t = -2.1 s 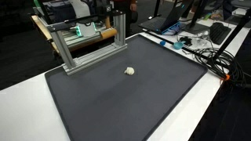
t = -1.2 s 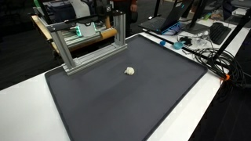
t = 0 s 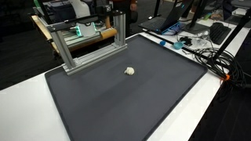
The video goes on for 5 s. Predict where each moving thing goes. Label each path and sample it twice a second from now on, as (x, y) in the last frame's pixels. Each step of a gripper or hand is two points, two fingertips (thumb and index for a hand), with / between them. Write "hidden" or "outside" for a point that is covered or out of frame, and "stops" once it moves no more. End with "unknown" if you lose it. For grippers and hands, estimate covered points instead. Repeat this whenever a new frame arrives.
gripper: outside outside outside (99, 6)/(113, 5) (99, 8)/(113, 7) (102, 10)/(111, 9) (101, 10)/(111, 9) (102, 10)/(111, 9) (99, 8)/(110, 7) (102, 9)/(109, 8) (101, 9)/(109, 8)

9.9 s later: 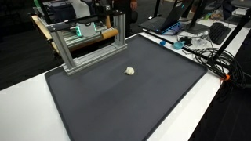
wooden dough roller: (109, 29) (109, 28) (110, 27) (113, 21) (115, 22) (120, 28) (126, 36) (127, 43) (127, 49) (127, 53) (127, 54)
human hand: (131, 7)/(134, 9) (131, 7)/(134, 9) (131, 7)/(134, 9) (134, 8)/(137, 10) (144, 13)/(147, 14) (149, 14)/(152, 16) (146, 14)/(149, 16) stops
gripper: (100, 11)/(111, 9) (102, 11)/(109, 10) (102, 10)/(109, 8) outside outside (109, 1)/outside (123, 20)/(133, 19) (125, 32)/(133, 30) (124, 32)/(133, 31) (123, 39)/(131, 37) (124, 41)/(132, 39)

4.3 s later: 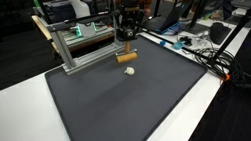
wooden dough roller: (127, 52) (127, 54) (127, 55) (128, 57) (129, 58) (130, 61) (130, 63) (131, 64) (132, 68) (129, 70) (126, 67)
gripper: (123, 36)/(132, 35) (124, 39)/(132, 38) (124, 41)/(132, 40) (123, 43)/(131, 42) (124, 44)/(132, 43) (128, 45)/(136, 44) (129, 49)/(137, 48) (130, 51)/(137, 50) (130, 54)/(138, 53) (128, 59)/(137, 57) (121, 49)/(130, 48)

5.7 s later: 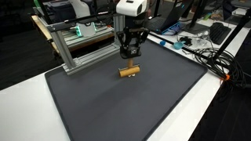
wooden dough roller: (130, 67) (128, 66) (127, 65) (125, 65) (126, 60) (129, 62) (130, 65) (132, 67) (135, 70) (135, 69) (134, 66)
gripper: (127, 53)/(135, 51) (127, 54)/(135, 52) (126, 53)/(134, 51) (125, 55)/(132, 53) (124, 46)/(132, 45) (128, 49)/(135, 48) (129, 52)/(136, 51) (132, 55)/(139, 53) (135, 58)/(142, 56) (132, 56)/(141, 55) (133, 52)/(141, 50)

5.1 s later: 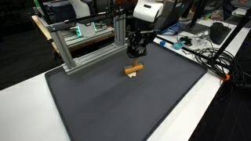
wooden dough roller: (134, 66) (133, 66) (130, 65) (127, 63) (127, 56) (128, 46) (132, 45) (134, 56) (132, 60) (132, 63) (135, 65)
gripper: (134, 52)/(142, 51) (133, 55)/(140, 53) (132, 54)/(139, 53) (128, 54)/(135, 53) (119, 46)/(126, 45) (131, 28)/(135, 26) (137, 27)/(140, 24) (142, 38)/(141, 34) (142, 45)/(139, 41) (142, 50)/(139, 45) (146, 52)/(143, 47)

